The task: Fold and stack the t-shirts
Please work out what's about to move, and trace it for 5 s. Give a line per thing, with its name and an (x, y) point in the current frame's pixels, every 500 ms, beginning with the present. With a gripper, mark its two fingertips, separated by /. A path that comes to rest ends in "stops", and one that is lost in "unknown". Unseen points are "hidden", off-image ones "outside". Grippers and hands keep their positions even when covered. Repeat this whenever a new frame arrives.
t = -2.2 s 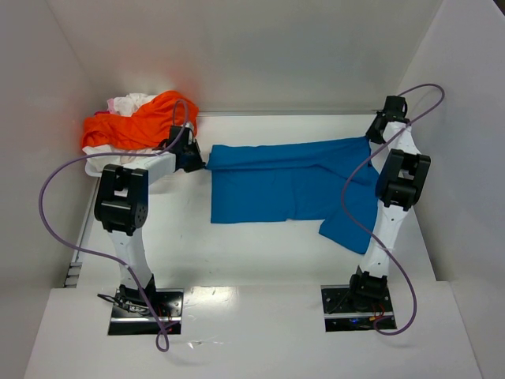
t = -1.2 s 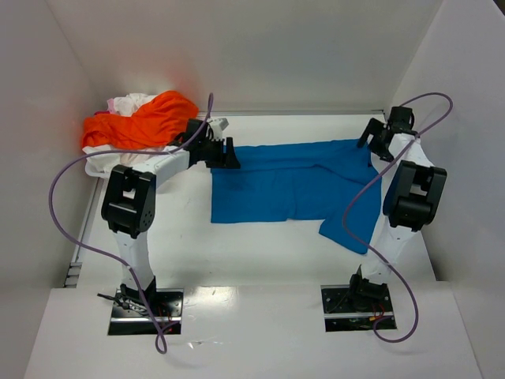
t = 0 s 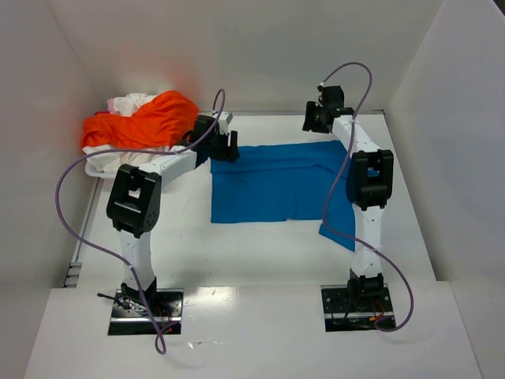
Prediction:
robot's left gripper: (223, 152)/(239, 155) (223, 162)/(238, 164) (222, 165)/(237, 167) (220, 164)/(235, 165) (220, 164)/(235, 165) (220, 164)/(235, 165) (220, 164)/(234, 164) (220, 164)/(233, 164) (220, 164)/(233, 164) (216, 163)/(230, 162) (210, 161)/(225, 160)
robot's right gripper: (302, 128)/(313, 130) (284, 146)/(293, 145) (289, 149)/(297, 148) (290, 152)/(293, 152) (293, 149)/(293, 149) (286, 149)/(294, 149) (291, 150)/(291, 150) (290, 139)/(290, 139) (288, 146)/(300, 145) (306, 157)/(320, 157) (326, 136)/(336, 138)

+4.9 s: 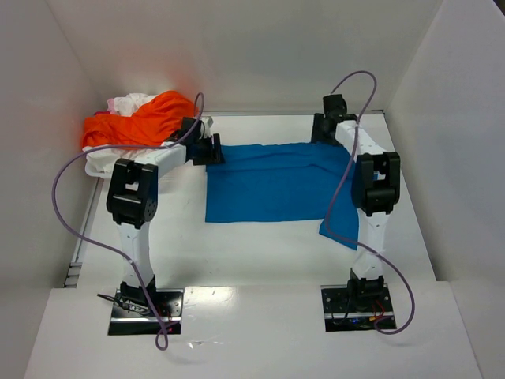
robot's left gripper: (210, 163)/(225, 162) (233, 151)/(236, 151) (232, 161)/(232, 161) (227, 167)/(227, 167) (223, 168)/(223, 168) (222, 168)/(222, 168) (221, 168)/(221, 168) (218, 169)/(218, 169) (213, 164)/(225, 161) (217, 150)/(232, 149) (215, 149)/(231, 148)
robot's right gripper: (317, 142)/(332, 144) (326, 137)/(326, 137) (323, 144)/(323, 144) (329, 141)/(329, 141) (342, 139)/(343, 139) (353, 121)/(353, 121) (347, 147)/(347, 147) (357, 148)/(357, 148) (351, 137)/(359, 140) (313, 157)/(327, 158) (322, 153)/(335, 155)

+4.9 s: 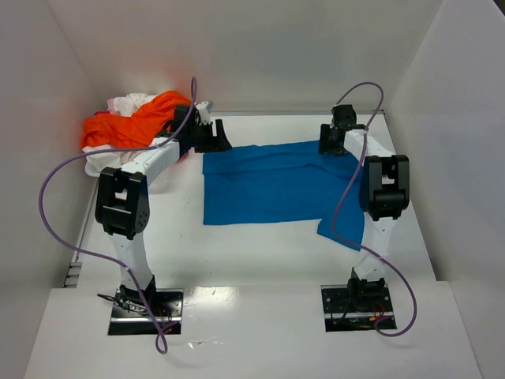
robot's left gripper: (215, 148)/(231, 148) (215, 150)/(231, 149) (215, 150)/(231, 149) (216, 151)/(231, 150) (217, 153)/(232, 152) (203, 182)/(223, 180) (194, 217)/(215, 213) (194, 217)/(216, 213) (195, 216)/(216, 212) (194, 206)/(216, 202) (213, 158)/(213, 158)
robot's right gripper: (321, 153)/(335, 154) (324, 160)/(331, 161) (327, 163)/(328, 163) (318, 169)/(321, 170) (319, 165)/(333, 169) (346, 157)/(368, 170) (359, 162)/(378, 179) (362, 187)/(384, 204) (361, 200)/(383, 214) (357, 183)/(375, 197) (361, 169)/(361, 169)

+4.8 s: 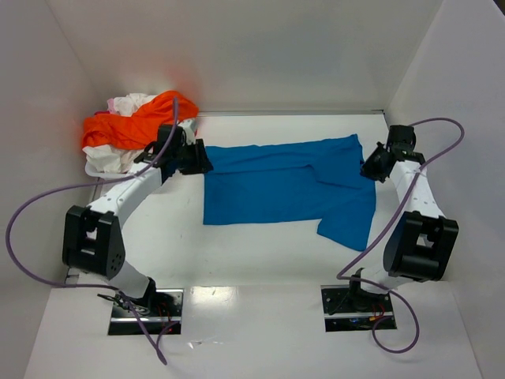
blue t-shirt: (294, 188) (294, 188) (294, 188) (294, 188) (294, 188) (294, 188) (293, 188) (291, 187) (281, 183) (270, 179) (268, 178)
robot's left gripper: (203, 169)/(213, 168) (215, 159)/(215, 159) (214, 155)/(214, 155) (206, 150)/(206, 150) (198, 145)/(202, 144) (198, 139)/(213, 139) (201, 156)/(214, 156) (210, 157)/(210, 157) (199, 149)/(199, 149) (190, 144)/(190, 144) (180, 147)/(200, 145)
robot's right gripper: (362, 173)/(362, 173) (363, 158)/(363, 158) (365, 154)/(365, 155) (367, 155)/(368, 156) (368, 155)/(370, 157) (368, 152)/(373, 156) (370, 150)/(375, 154) (370, 151)/(375, 155) (370, 152)/(375, 156) (369, 155)/(375, 159) (362, 163)/(373, 170)

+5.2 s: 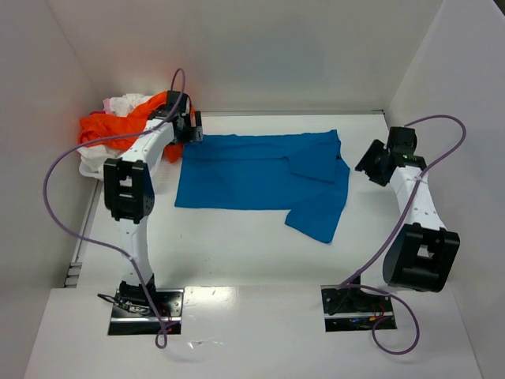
robot's left gripper: (176, 143)/(199, 141) (174, 175)/(199, 173) (172, 184)/(196, 181) (163, 183)/(187, 177) (166, 178)/(189, 172) (165, 177)/(188, 171) (163, 176)/(187, 171) (167, 183)/(189, 177) (170, 193)/(190, 186) (168, 196)/(187, 189) (173, 202)/(191, 197)
robot's right gripper: (357, 169)/(370, 178) (339, 180)/(356, 189) (335, 194)/(353, 202) (332, 198)/(350, 207) (334, 197)/(348, 211) (332, 209)/(344, 225) (331, 213)/(341, 225) (330, 213)/(333, 217) (331, 214)/(331, 214) (333, 214)/(333, 214) (339, 211)/(339, 211)

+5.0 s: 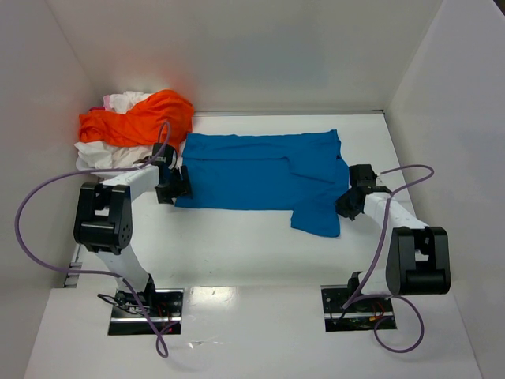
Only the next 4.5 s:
blue t-shirt: (269, 178) (270, 178) (268, 171) (267, 163) (266, 158) stops
robot's left gripper: (173, 202)/(191, 197) (182, 201)/(182, 201) (180, 186)/(180, 186) (178, 161)/(178, 161) (178, 158)/(178, 158) (178, 161)/(178, 161) (176, 155)/(181, 153) (175, 154)/(191, 148) (189, 143)/(209, 138) (199, 157)/(219, 153)
robot's right gripper: (339, 211)/(339, 211) (339, 211)/(339, 211) (341, 192)/(341, 192) (340, 175)/(340, 175) (337, 159)/(337, 159) (334, 155)/(334, 155) (332, 148)/(332, 148) (329, 145)/(331, 146) (327, 138)/(339, 147) (328, 159)/(338, 169)

